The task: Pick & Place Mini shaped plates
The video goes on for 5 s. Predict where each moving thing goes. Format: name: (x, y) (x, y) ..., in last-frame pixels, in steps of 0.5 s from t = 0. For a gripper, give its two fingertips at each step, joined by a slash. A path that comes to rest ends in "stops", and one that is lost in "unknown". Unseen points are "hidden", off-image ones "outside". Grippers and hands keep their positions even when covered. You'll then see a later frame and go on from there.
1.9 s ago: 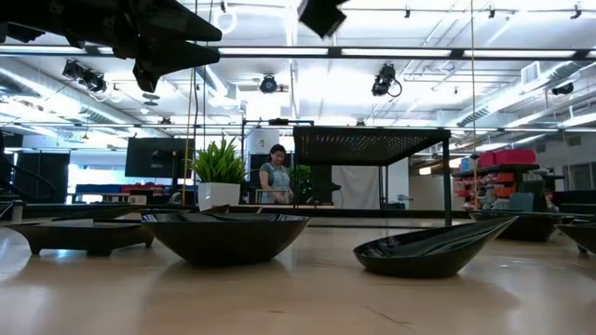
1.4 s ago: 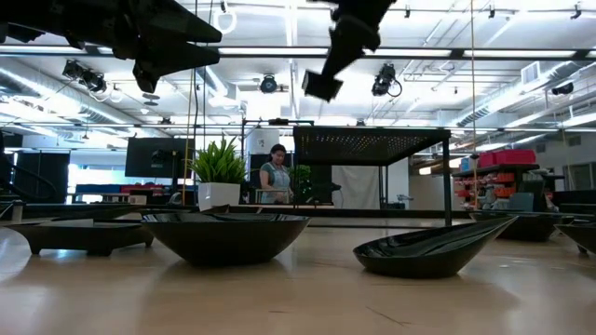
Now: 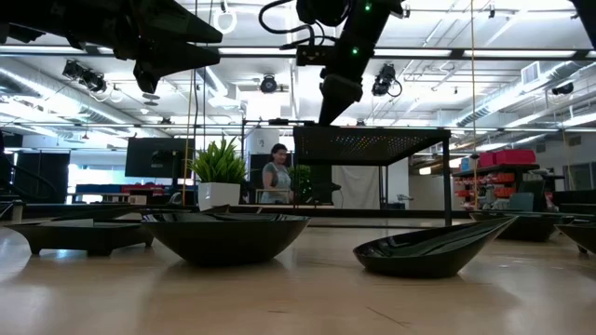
robot's right gripper: (320, 129)/(320, 129) (320, 132)/(321, 129) (323, 84)/(323, 83) outside outside/(538, 2) outside outside outside outside outside outside/(580, 133)

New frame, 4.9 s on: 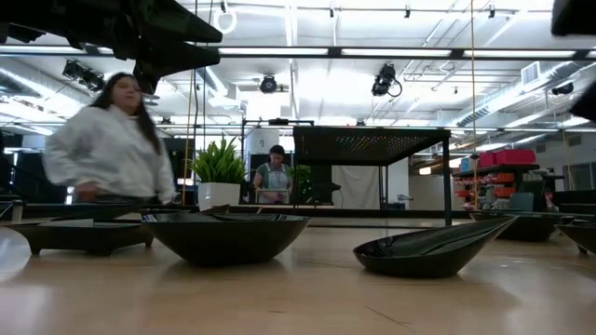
robot's left gripper: (221, 58)/(222, 38) (213, 32)/(210, 9) outside (96, 10)/outside outside outside outside outside outside outside outside
robot's right gripper: outside (518, 58)/(498, 92) (493, 67)/(478, 99) (471, 70)/(459, 97) (448, 80)/(441, 102) (433, 89)/(429, 106) stops

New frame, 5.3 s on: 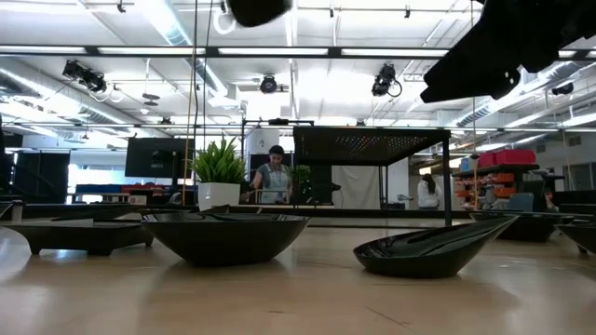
black curved mini bowl: (260, 6) (283, 43) (306, 80) (330, 116) (328, 120) (327, 124) (328, 125) (329, 125) stops
robot's left gripper: outside (318, 47)/(318, 47) (319, 109)/(320, 109) (327, 120)/(327, 120) (327, 127)/(327, 127) (322, 129)/(323, 129) (323, 130)/(323, 130) (325, 130)/(326, 130) (325, 131)/(326, 131) (324, 137)/(325, 137) (324, 137)/(324, 137)
robot's right gripper: (424, 81)/(422, 98) (410, 60)/(411, 81) (406, 56)/(408, 78) stops

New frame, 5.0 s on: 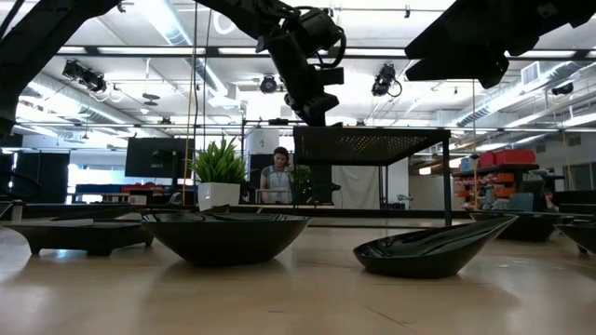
robot's left gripper: (324, 137)/(324, 137) (323, 137)/(324, 137) (322, 136)/(326, 138) (315, 96)/(317, 97) (271, 54)/(271, 54) (237, 41)/(237, 40) (239, 111)/(239, 110) (244, 101)/(244, 100) (252, 106)/(252, 105) (254, 101)/(254, 100) (254, 101)/(255, 100)
robot's right gripper: (406, 54)/(407, 76) (406, 54)/(407, 76) (406, 54)/(407, 76) (406, 55)/(407, 76) (441, 29)/(433, 58) (490, 7)/(464, 59) (582, 90)/(526, 129) outside outside outside outside

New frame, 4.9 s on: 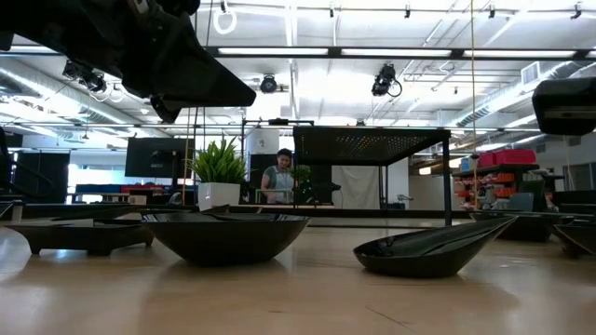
black footed mini plate: (588, 239) (585, 239) (582, 240) (566, 226) (475, 127) (360, 32) (330, 89) (317, 125) (319, 130) (319, 131) hidden
robot's right gripper: outside outside outside outside (524, 140)/(520, 138) outside (306, 74)/(306, 74) (314, 129)/(314, 128) (317, 130)/(317, 130) (317, 130)/(317, 130) (316, 123)/(317, 119)

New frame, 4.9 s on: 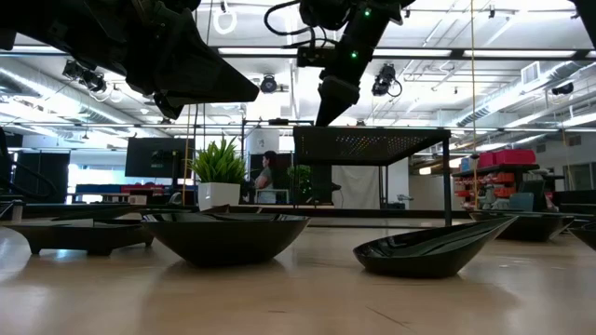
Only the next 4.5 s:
robot's left gripper: (257, 97)/(258, 95) (257, 96)/(258, 95) (259, 93)/(259, 91) (260, 84)/(260, 83) (271, 92)/(271, 90) stops
robot's right gripper: (317, 130)/(317, 126) (323, 44)/(319, 50) (501, 4)/(418, 53) (536, 146)/(448, 171) (517, 239)/(430, 236) (488, 256)/(417, 241) (479, 247)/(410, 232) (472, 277)/(391, 250) (455, 275)/(383, 249) (449, 273)/(383, 249)

